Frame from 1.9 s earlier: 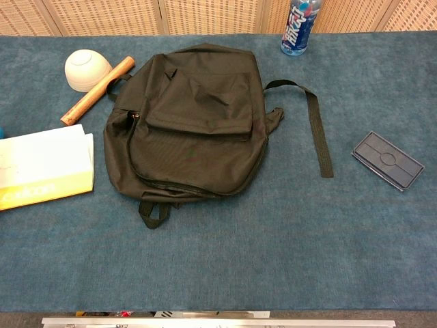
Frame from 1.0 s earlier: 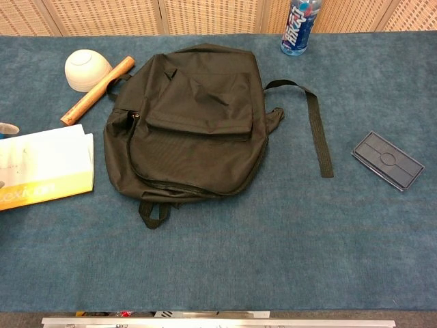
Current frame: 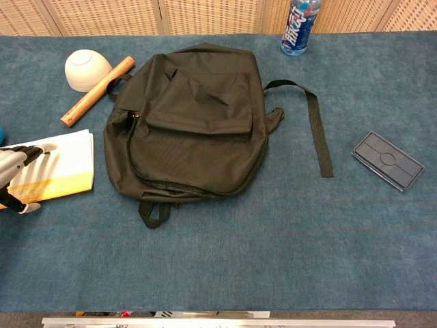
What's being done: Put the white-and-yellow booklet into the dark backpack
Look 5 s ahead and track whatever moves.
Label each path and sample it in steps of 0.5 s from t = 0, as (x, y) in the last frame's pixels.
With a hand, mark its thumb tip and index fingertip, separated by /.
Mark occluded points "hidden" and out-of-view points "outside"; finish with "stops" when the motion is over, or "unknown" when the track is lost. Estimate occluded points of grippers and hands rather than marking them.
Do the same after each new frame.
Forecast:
white-and-yellow booklet: (42, 169) (42, 169) (43, 165) (46, 149) (42, 138) (34, 130) (33, 116) (40, 107) (41, 109) (42, 114) (38, 117)
left robot hand: (39, 206)/(55, 147) (42, 203)/(58, 145) (44, 198)/(58, 143) (40, 178)/(51, 139) (29, 156)/(35, 134) (15, 138)/(18, 124) outside outside outside outside outside
right robot hand: outside outside outside outside outside outside outside (395, 117)/(380, 45) (302, 151)/(276, 91) (221, 184)/(188, 135) (184, 189)/(154, 143)

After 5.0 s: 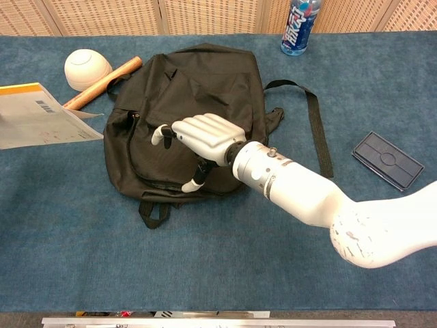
white-and-yellow booklet: (38, 117) (38, 117) (38, 118) (42, 116) (64, 109) (102, 106) (139, 101) (161, 101) (168, 102) (166, 107) (166, 102)
dark backpack: (187, 124) (187, 125) (187, 124) (186, 123) (182, 119) (177, 111) (177, 110) (175, 108) stops
left robot hand: outside outside outside outside (18, 95)/(26, 80) (70, 89)/(78, 74) (109, 82)/(118, 68) (133, 85)/(142, 71) (143, 89)/(150, 75) (144, 101)/(151, 88) (147, 97)/(154, 85)
right robot hand: (184, 189)/(154, 143) (188, 188)/(163, 144) (191, 155)/(174, 130) (193, 112)/(181, 101) (185, 52)/(173, 43) (174, 19)/(163, 8) (168, 16)/(158, 6) (167, 9)/(157, 1) (167, 3)/(157, 0) (168, 0)/(158, 0) (170, 1)/(159, 0)

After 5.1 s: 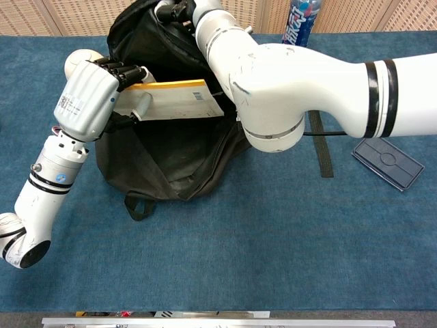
white-and-yellow booklet: (167, 101) (176, 111) (178, 120) (171, 120) (170, 121) (171, 115) (178, 114) (175, 113) (171, 115) (169, 121) (169, 123)
dark backpack: (174, 105) (175, 104) (177, 103) (178, 103) (179, 103) (178, 103) (178, 103) (178, 105) (178, 110) (178, 118) (180, 120)
left robot hand: (148, 95)/(155, 83) (158, 104)/(166, 94) (162, 113)/(168, 101) (152, 119)/(163, 104) (147, 131)/(155, 103) (148, 133)/(137, 131) (154, 118)/(146, 114) (147, 128)/(154, 79) (91, 134)/(94, 73) (53, 134)/(52, 65) (31, 128)/(24, 56)
right robot hand: (170, 1)/(160, 0) (167, 0)/(158, 0) (168, 1)/(159, 0) (173, 4)/(163, 0) (177, 3)/(167, 0) (179, 3)/(169, 0) (175, 8)/(168, 0) (180, 13)/(172, 1) (180, 29)/(171, 16) (161, 66)/(161, 31) (189, 76)/(188, 20)

